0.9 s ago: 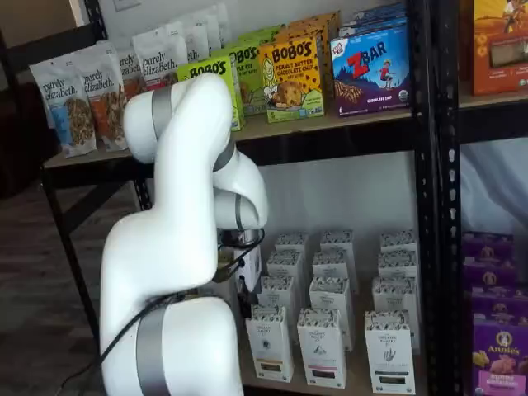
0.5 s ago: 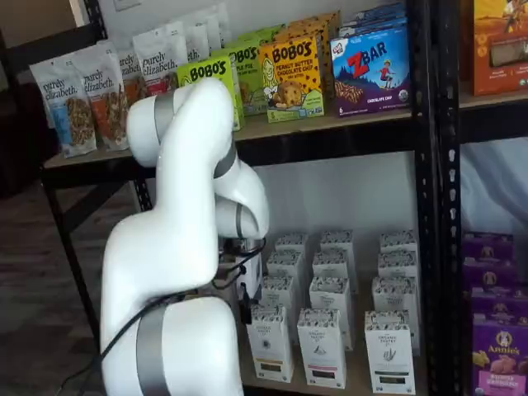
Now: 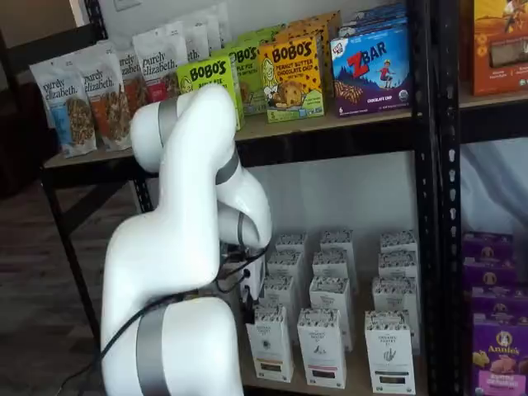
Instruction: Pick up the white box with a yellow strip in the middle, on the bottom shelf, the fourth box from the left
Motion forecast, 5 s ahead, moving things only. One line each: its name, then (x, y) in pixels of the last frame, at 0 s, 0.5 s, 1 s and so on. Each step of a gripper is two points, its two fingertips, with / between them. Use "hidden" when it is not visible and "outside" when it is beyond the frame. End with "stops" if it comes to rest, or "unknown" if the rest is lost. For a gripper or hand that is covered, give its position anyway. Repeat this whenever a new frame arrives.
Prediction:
gripper: (251, 314)/(259, 290) (260, 314)/(267, 291) (265, 316)/(272, 293) (267, 319)/(274, 296) (268, 324)/(275, 301) (268, 327)/(275, 303) (268, 327)/(274, 306) (269, 328)/(274, 309) (268, 328)/(274, 309) (268, 328)/(272, 312) (267, 327)/(271, 313)

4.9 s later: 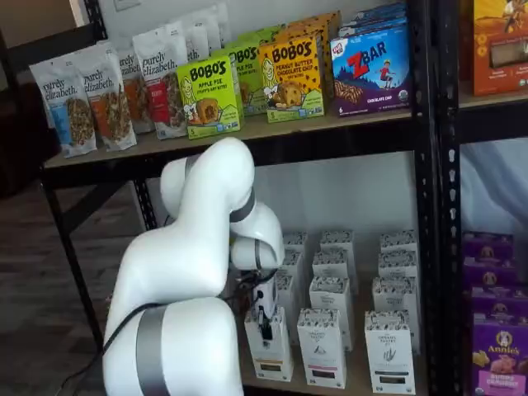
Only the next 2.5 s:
white box with yellow strip: (268, 344) (267, 345) (264, 348) (261, 353) (258, 358) (255, 364)
gripper: (267, 327)/(271, 313) (267, 328)/(271, 313) (263, 331)/(267, 316) (259, 336)/(264, 320) (256, 342)/(261, 324) (252, 349)/(257, 330)

